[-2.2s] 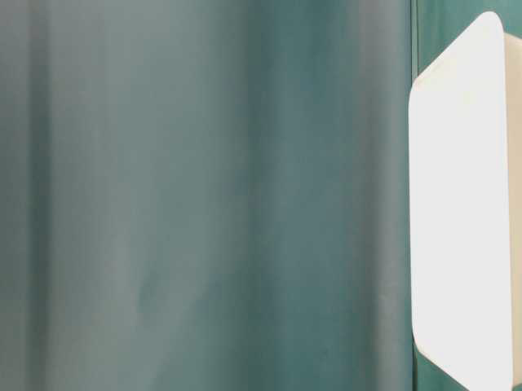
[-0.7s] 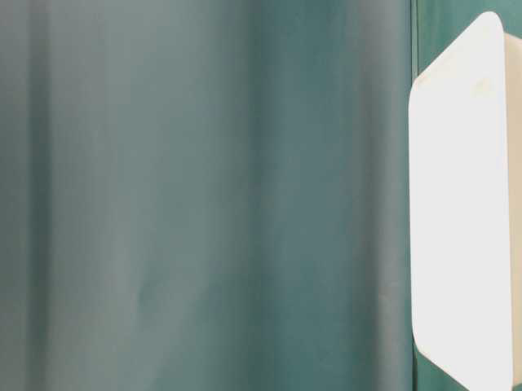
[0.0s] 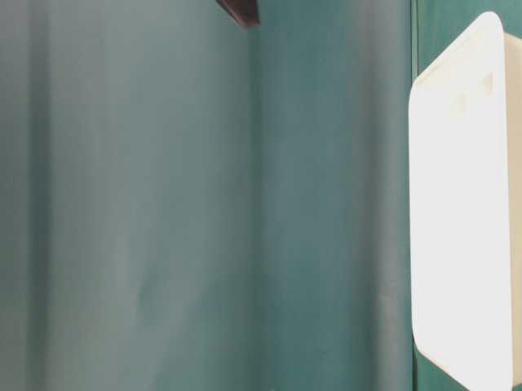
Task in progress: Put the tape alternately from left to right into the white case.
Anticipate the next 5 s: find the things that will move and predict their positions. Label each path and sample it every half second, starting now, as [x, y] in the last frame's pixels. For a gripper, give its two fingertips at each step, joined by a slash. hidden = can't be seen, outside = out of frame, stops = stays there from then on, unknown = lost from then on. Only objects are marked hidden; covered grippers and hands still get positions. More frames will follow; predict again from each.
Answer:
robot's left gripper: outside [347, 352]/outside [386, 342]/[407, 380] stops
robot's right gripper: outside/[257, 24] [337, 43]/[326, 75] [386, 85]/[366, 108] [388, 90]/[368, 112] [387, 90]/[367, 112] [386, 51]/[365, 87] outside/[347, 10] outside/[398, 6] outside/[503, 33] outside outside

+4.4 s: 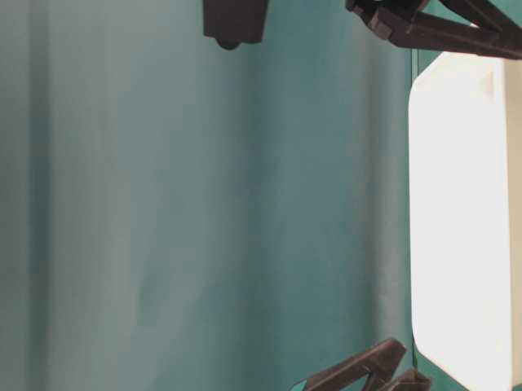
black tape roll: hidden hidden hidden hidden hidden hidden [492, 91] [463, 94] [437, 96] [466, 99] [493, 109]
robot's right gripper: outside outside outside outside outside outside outside [469, 94]/[464, 96] [444, 102]/[439, 103] [447, 101]/[443, 101] [464, 100]/[426, 105]

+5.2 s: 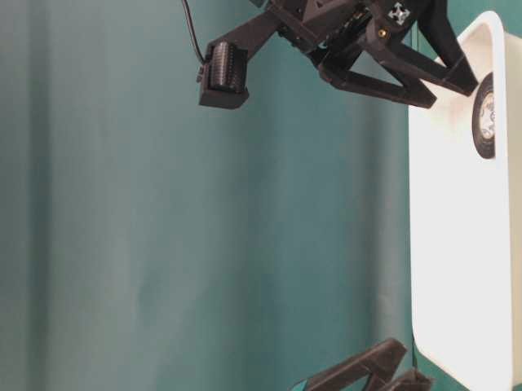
robot's left gripper: [387, 344]/[410, 381] [387, 343]/[409, 381] [392, 347]/[416, 385] [392, 347]/[416, 385] [393, 347]/[416, 386] [416, 385]/outside outside outside outside outside outside
robot's right gripper: [464, 100]/[426, 105] [471, 96]/[431, 105] [496, 50]/[444, 83] [520, 3]/[459, 56] stops

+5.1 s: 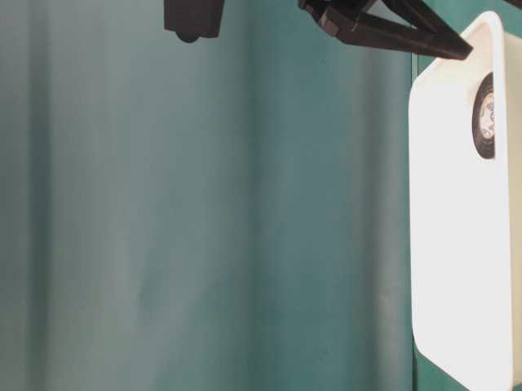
blue tape roll: hidden hidden hidden [467, 381] [448, 332] [414, 262] [404, 224] [426, 215] [447, 206] [459, 200] [459, 200]
robot's left gripper: outside outside outside outside [421, 316]/[429, 318] [391, 259]/[398, 255] [387, 226]/[393, 219] [391, 221]/[398, 213] [386, 231]/[409, 206] [383, 232]/[406, 208] [387, 258]/[417, 249]
robot's right gripper: [520, 3]/[460, 56] outside/[461, 55] outside/[461, 55] [519, 6]/[459, 58] [519, 8]/[458, 60] outside/[468, 61] outside/[469, 62] outside/[468, 62] outside/[473, 57] stops

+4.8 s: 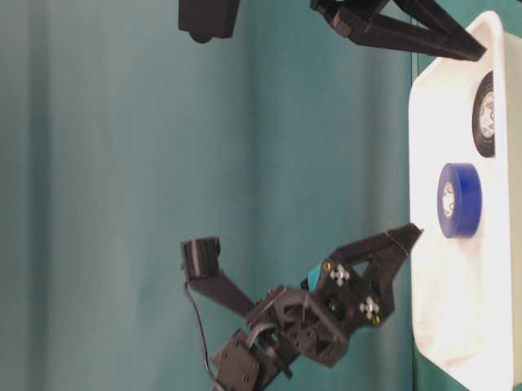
robot's left gripper: [384, 245]/[410, 228] [396, 277]/[431, 281] [425, 316]/[475, 352] [443, 338]/[502, 389] [447, 342]/outside [447, 342]/outside [451, 345]/outside [450, 345]/outside [456, 350]/outside stops
robot's right gripper: outside/[473, 57] outside/[473, 57] outside/[473, 57] outside/[473, 57] outside/[464, 70] [520, 146]/[469, 166] outside/[493, 245] outside outside outside outside

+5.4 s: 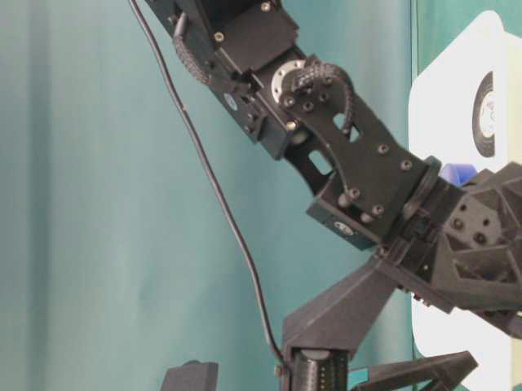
white tape roll: hidden hidden hidden hidden [479, 243] [455, 217] [456, 213] [493, 205] stops
robot's right gripper: outside outside outside [496, 277]/[491, 273] [442, 250]/[439, 246] [431, 222]/[428, 218] [433, 217]/[430, 213] [445, 219]/[425, 197] [454, 222]/[424, 192] [442, 193]/[409, 173] [453, 131]/[415, 130]

